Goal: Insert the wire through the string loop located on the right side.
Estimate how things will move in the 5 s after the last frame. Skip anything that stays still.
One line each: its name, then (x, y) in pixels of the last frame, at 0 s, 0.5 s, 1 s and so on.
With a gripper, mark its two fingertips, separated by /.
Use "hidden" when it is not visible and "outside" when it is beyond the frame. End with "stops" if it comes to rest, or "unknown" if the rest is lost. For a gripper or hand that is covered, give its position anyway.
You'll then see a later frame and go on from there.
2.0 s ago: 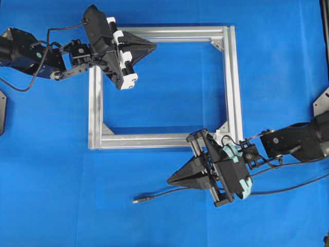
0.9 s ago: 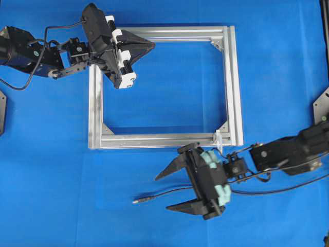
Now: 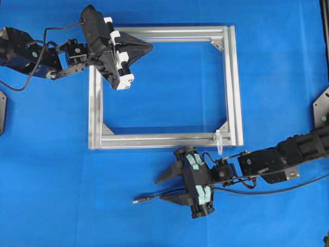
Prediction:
black wire with plug: (231, 191) (230, 189) (230, 188) (230, 188) (230, 188) (230, 188) (240, 182) (259, 168) (276, 156) (280, 148) (278, 136)
robot's right gripper: (155, 197)/(153, 187) (156, 192)/(156, 191) (157, 193)/(157, 192) (158, 193)/(158, 192) (158, 193)/(158, 192) (158, 193)/(158, 192) (175, 190)/(175, 189) (224, 173)/(224, 172) (259, 161)/(258, 160) (256, 152)/(256, 151) (252, 139)/(252, 138)

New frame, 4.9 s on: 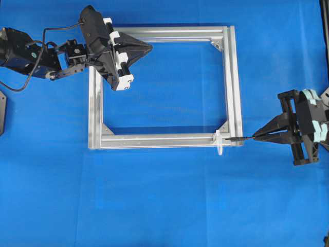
black wire with plug: (278, 136) (278, 136) (277, 136) (277, 136) (277, 136) (273, 137) (265, 141) (262, 143) stops
robot's left gripper: (149, 48)/(149, 50) (149, 48)/(149, 51) (149, 48)/(149, 50) (149, 48)/(150, 50) (149, 49)/(149, 51) (149, 48)/(150, 50) (149, 49)/(150, 51) (150, 47)/(150, 49) (154, 76)/(154, 79) (152, 132)/(152, 135) (156, 137)/(155, 140)
robot's right gripper: (253, 139)/(252, 138) (252, 139)/(252, 138) (252, 139)/(252, 138) (252, 139)/(252, 138) (252, 139)/(252, 138) (246, 139)/(246, 138) (223, 142)/(223, 141) (220, 143)/(220, 142) stops

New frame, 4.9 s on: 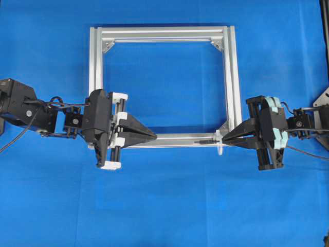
black wire with plug: (262, 143) (262, 143) (262, 143) (262, 143) (262, 143) (262, 143) (262, 143) (262, 143) (262, 144) (256, 144) (232, 149)
robot's left gripper: (152, 137)/(152, 139) (189, 145)/(189, 147) (208, 144)/(208, 147) (207, 139)/(207, 152) (206, 129)/(205, 164) (203, 131)/(202, 164) (204, 131)/(202, 163) (205, 144)/(205, 149) (205, 144)/(205, 150) (197, 143)/(197, 148) (148, 138)/(148, 144)
robot's right gripper: (220, 142)/(220, 142) (220, 143)/(220, 142) (220, 142)/(220, 142) (220, 142)/(220, 142) (220, 142)/(220, 141) (220, 142)/(220, 141) (220, 142)/(220, 142) (220, 143)/(220, 142) (222, 152)/(220, 132) (222, 159)/(219, 125) (223, 159)/(220, 125)

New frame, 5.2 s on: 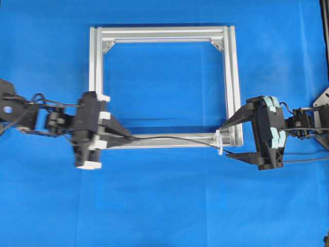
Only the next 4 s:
black wire with plug: (223, 150) (199, 147) (198, 146) (206, 142) stops
robot's left gripper: (124, 137)/(123, 142) (80, 133)/(79, 139) (75, 133)/(74, 138) (77, 119)/(72, 150) (80, 118)/(74, 150) (77, 114)/(69, 148) stops
robot's right gripper: (223, 159)/(220, 125) (223, 159)/(220, 125) (220, 160)/(217, 125) (220, 160)/(217, 125) (222, 162)/(219, 126) (232, 162)/(226, 123) stops

